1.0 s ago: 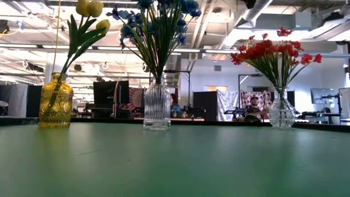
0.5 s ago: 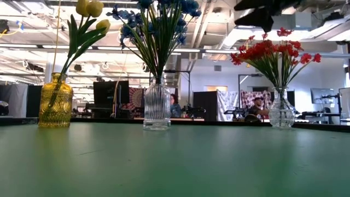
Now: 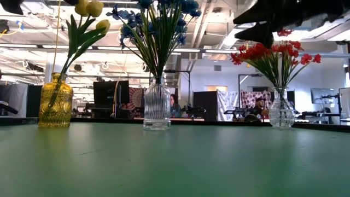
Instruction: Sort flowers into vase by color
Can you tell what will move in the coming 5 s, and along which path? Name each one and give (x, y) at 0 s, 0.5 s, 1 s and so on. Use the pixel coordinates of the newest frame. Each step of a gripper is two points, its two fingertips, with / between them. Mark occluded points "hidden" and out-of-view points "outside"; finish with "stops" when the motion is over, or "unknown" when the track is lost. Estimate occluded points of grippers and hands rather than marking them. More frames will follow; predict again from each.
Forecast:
yellow glass vase: (56, 102) (56, 102) (56, 102) (56, 102) (56, 102) (56, 102) (56, 102) (56, 102) (55, 102) (49, 102) (46, 102)
bunch of yellow tulips: (79, 42) (79, 42) (79, 42) (79, 42) (77, 44) (75, 45) (75, 44) (75, 44) (75, 44) (72, 45) (69, 45)
robot's left gripper: outside outside (63, 10)/outside (76, 44)/(64, 36) (87, 50)/(79, 45) (90, 51)/(82, 45) (89, 50)/(80, 44) (88, 53)/(79, 47) (91, 57)/(83, 50) (93, 70)/(88, 66) (90, 80)/(85, 76)
robot's right gripper: (233, 22)/(234, 37) (236, 39)/(237, 52) (239, 57)/(240, 68) (240, 61)/(239, 65) (243, 77)/(243, 77) (254, 80)/(254, 80) (263, 72)/(263, 72) (267, 73)/(267, 73) stops

